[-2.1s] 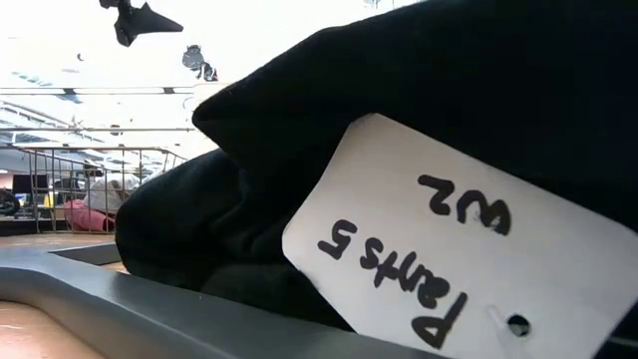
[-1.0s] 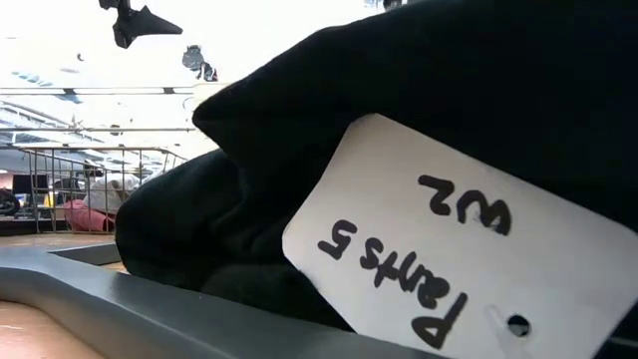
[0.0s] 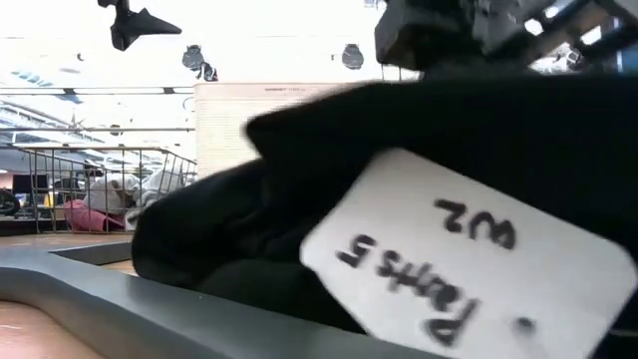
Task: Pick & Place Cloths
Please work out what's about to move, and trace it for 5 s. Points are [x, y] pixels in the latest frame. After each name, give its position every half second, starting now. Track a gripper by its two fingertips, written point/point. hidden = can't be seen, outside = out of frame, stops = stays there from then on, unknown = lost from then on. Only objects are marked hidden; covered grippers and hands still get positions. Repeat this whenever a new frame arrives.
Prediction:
black pants with white tag: [431, 213] [381, 128] [331, 42] hidden hidden hidden hidden hidden [198, 14] [181, 81] [163, 140]
robot's left gripper: [183, 34]/outside [182, 23]/outside outside outside outside outside outside outside outside [167, 48]/[167, 48] [162, 113]/[163, 113]
robot's right gripper: [447, 202]/[446, 202] outside outside outside outside outside outside outside outside outside outside

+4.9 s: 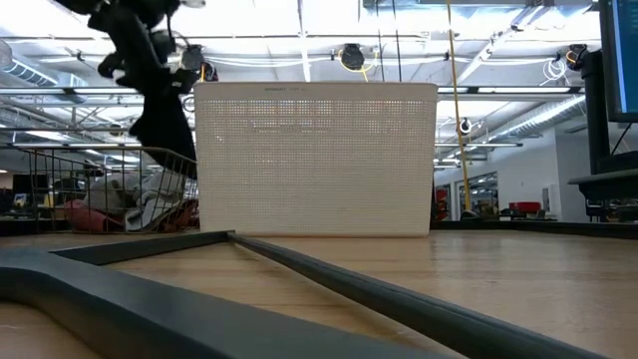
black pants with white tag: [166, 135] [150, 163] [146, 169] stops
robot's left gripper: [167, 101]/[168, 101] [150, 140]/[151, 140] [143, 165]/[146, 165] [135, 166]/[157, 166] [150, 131]/[175, 117] [144, 79]/[162, 52] [112, 1]/outside outside [128, 27]/outside [154, 48]/[143, 9] [164, 70]/[154, 34]
robot's right gripper: outside outside outside outside outside [370, 22]/[372, 35] [411, 16]/[410, 32] [437, 17]/[436, 36] outside/[468, 22] outside/[463, 18] outside/[463, 19]

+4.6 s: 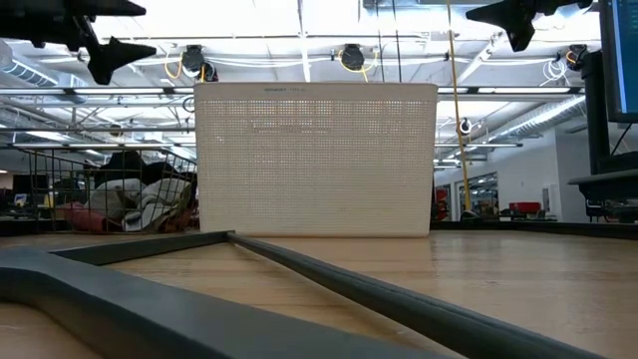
robot's left gripper: [158, 52]/[147, 14] [166, 70]/[156, 34] [145, 96]/[140, 64] [163, 106]/[159, 74] [157, 137]/[163, 112] [157, 136]/[162, 118] stops
robot's right gripper: outside/[463, 18] [468, 1]/[464, 22] [481, 16]/[475, 36] [496, 47]/[491, 66] [490, 99]/[488, 116] [489, 118]/[487, 134] stops

